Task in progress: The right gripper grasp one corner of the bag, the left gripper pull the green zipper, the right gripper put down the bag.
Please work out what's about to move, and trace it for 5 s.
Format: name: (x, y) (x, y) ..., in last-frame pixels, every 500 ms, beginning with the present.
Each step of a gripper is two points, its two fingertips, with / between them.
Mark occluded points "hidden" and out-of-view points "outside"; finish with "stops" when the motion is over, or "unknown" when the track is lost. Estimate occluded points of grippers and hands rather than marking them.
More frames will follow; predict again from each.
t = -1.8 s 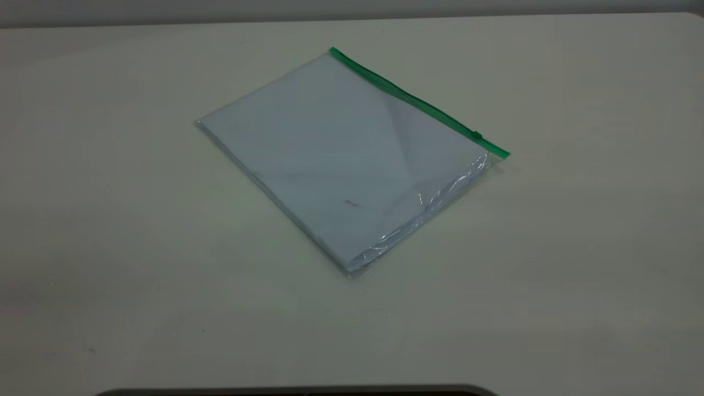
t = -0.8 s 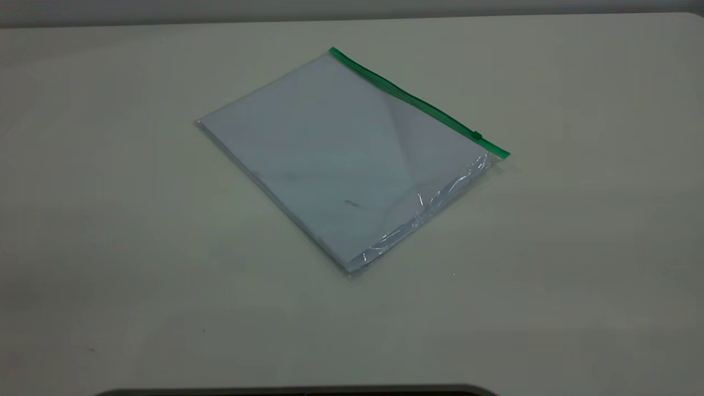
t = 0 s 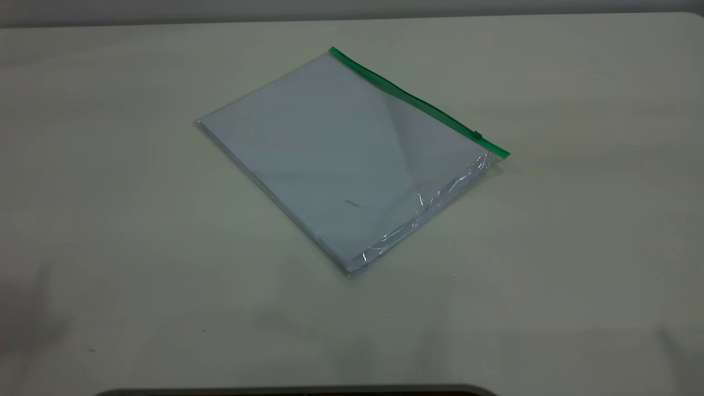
clear bag with green zipper: (347, 157) (347, 157) (347, 157) (347, 157) (347, 157) (347, 157) (347, 157) (347, 156) (353, 163) (368, 178) (295, 222)
green zipper slider: (476, 135) (476, 135) (476, 135) (476, 135) (476, 135) (476, 135) (476, 134) (475, 130) (472, 115) (467, 94) (384, 100)
robot's left gripper: outside outside outside outside outside outside outside outside outside (107, 4)/(148, 17) outside/(212, 16)
robot's right gripper: outside (703, 58)/outside (546, 101)/(580, 125) (491, 161)/(517, 181) (482, 161)/(506, 175) (483, 144)/(508, 156) (474, 158)/(497, 171) (450, 156)/(472, 167) (455, 154)/(456, 155) (481, 128)/(481, 128) (410, 157)/(411, 157)

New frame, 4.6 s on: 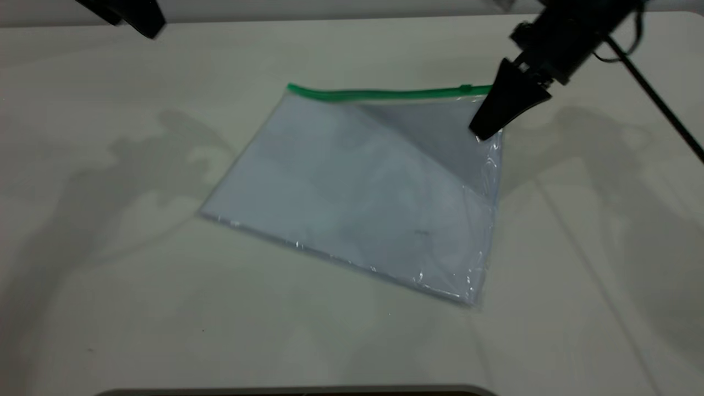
clear bag with green zipper: (372, 183) (269, 233) (250, 169) (250, 167) (250, 172) (250, 176) (252, 177) (252, 177) (263, 175) (271, 173) (277, 172)
green zipper slider: (465, 88) (356, 102) (317, 44) (305, 44) (306, 50) (306, 52) (307, 53) (307, 53) (300, 59) (258, 73) (205, 89)
robot's left gripper: (129, 18)/(166, 33) outside/(221, 7) outside/(252, 4) (276, 3)/(281, 27) (301, 41)/(302, 61) (317, 50)/(317, 63) (316, 52)/(317, 60) (316, 54)/(316, 57) (308, 61)/(308, 63) (288, 73)/(288, 76) (219, 87)/(219, 89)
robot's right gripper: (481, 133)/(481, 133) (377, 142)/(378, 141) (334, 80)/(335, 80) (328, 86)/(329, 86) (329, 91)/(329, 91) (331, 94)/(331, 93) (331, 95)/(332, 94) (331, 95)/(332, 94) (348, 86)/(348, 86) (379, 72)/(380, 71) (390, 66)/(390, 66)

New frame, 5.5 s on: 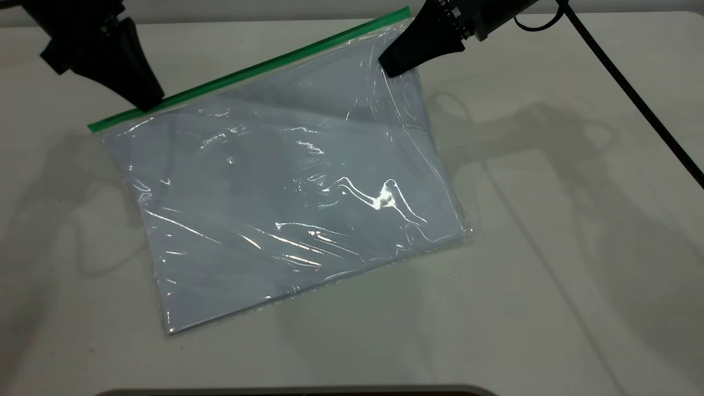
clear bag with green zipper: (283, 171) (295, 188) (306, 205) (309, 215) stops
green zipper slider: (150, 105) (160, 127) (170, 150) (176, 153) stops
robot's left gripper: (153, 111)/(152, 113) (119, 129)/(117, 131) (124, 122)/(122, 127) (165, 58)/(175, 79) outside outside outside outside outside outside outside
robot's right gripper: (391, 64)/(391, 64) (391, 65)/(392, 65) (395, 64)/(396, 64) (407, 49)/(423, 50) outside outside outside outside outside outside outside

